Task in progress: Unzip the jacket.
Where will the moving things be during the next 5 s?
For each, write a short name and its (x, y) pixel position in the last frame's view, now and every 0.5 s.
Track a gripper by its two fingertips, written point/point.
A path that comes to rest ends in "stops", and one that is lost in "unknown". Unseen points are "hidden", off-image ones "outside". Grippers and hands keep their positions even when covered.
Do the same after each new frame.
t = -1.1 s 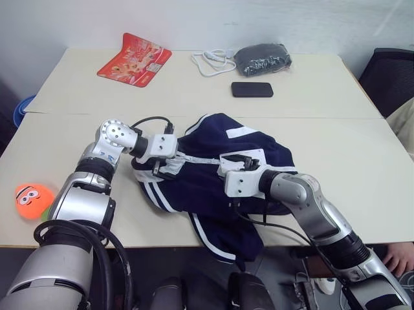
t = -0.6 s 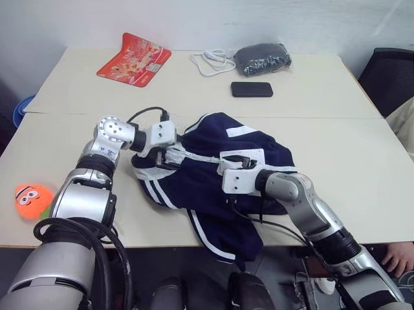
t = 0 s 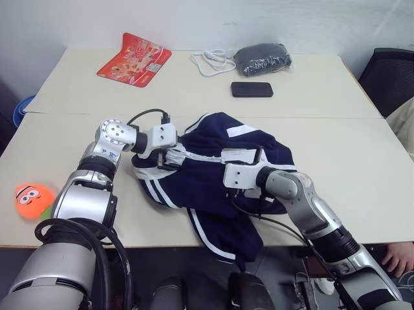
white paper zipper tag: (243, 157) (247, 155) (249, 155) (243, 156) (243, 156) (247, 154) (253, 153) (276, 154) (336, 160) (365, 160) (340, 161)
left gripper: (183, 152)/(180, 163) (183, 150)/(179, 161) (182, 150)/(179, 161) (182, 150)/(178, 161) (182, 150)/(178, 162) (182, 150)/(179, 162) (183, 150)/(180, 162) (183, 154)/(180, 162) (181, 157)/(179, 163) (179, 159)/(178, 164) (155, 149)/(156, 169)
right gripper: (225, 161)/(227, 179) (234, 158)/(235, 176) (246, 160)/(247, 176) (242, 155)/(243, 165) (226, 152)/(226, 158) (227, 149)/(226, 154) (231, 151)/(230, 155) (255, 153)/(254, 157) (308, 157)/(307, 161) (344, 150)/(342, 155) (333, 150)/(328, 168)

